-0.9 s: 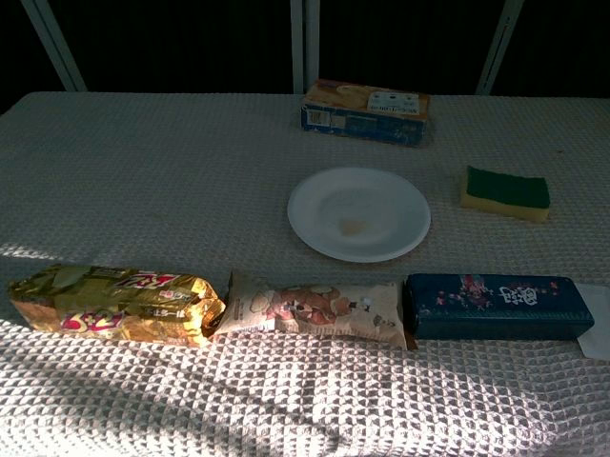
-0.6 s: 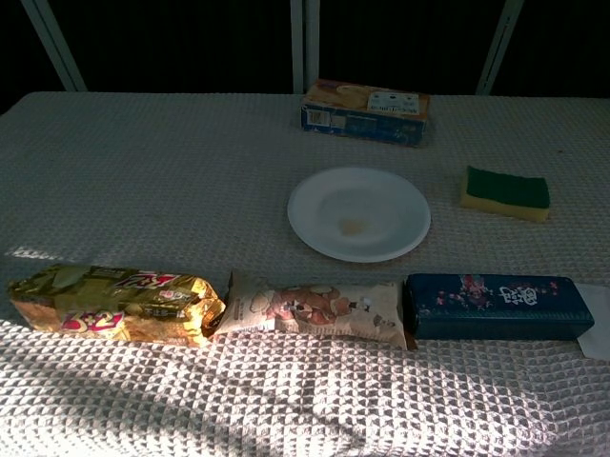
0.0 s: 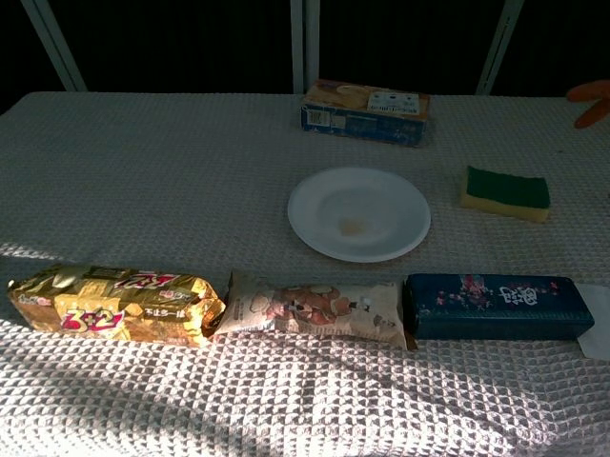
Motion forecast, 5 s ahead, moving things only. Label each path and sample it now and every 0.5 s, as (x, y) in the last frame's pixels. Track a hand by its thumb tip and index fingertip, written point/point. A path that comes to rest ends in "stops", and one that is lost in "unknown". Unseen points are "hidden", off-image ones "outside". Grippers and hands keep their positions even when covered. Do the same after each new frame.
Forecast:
green and yellow sponge: (505, 193) (505, 193) (505, 193) (507, 191) (496, 160) (421, 178) (384, 207) (376, 175) (378, 211) (374, 197) (381, 197)
right robot hand: (608, 199)/(568, 96) (524, 208)/(498, 135) (516, 212)/(491, 163) (521, 204)/(498, 171) (512, 165)/(481, 147) (436, 174)/(402, 161) (395, 204)/(363, 191) (387, 168)/(359, 156) (390, 207)/(362, 196) (384, 190)/(357, 179) (392, 192)/(364, 182)

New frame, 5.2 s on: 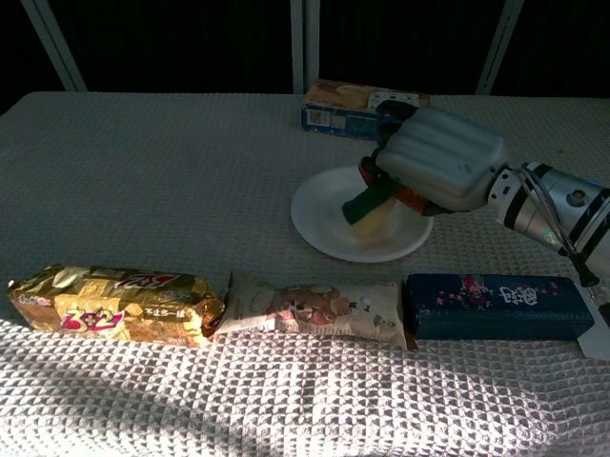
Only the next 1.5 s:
green and yellow sponge: (384, 197) (397, 152) (494, 185) (494, 197)
right robot hand: (395, 192)/(367, 183) (411, 150)/(385, 136) (510, 191)/(475, 161) (581, 190)/(546, 111)

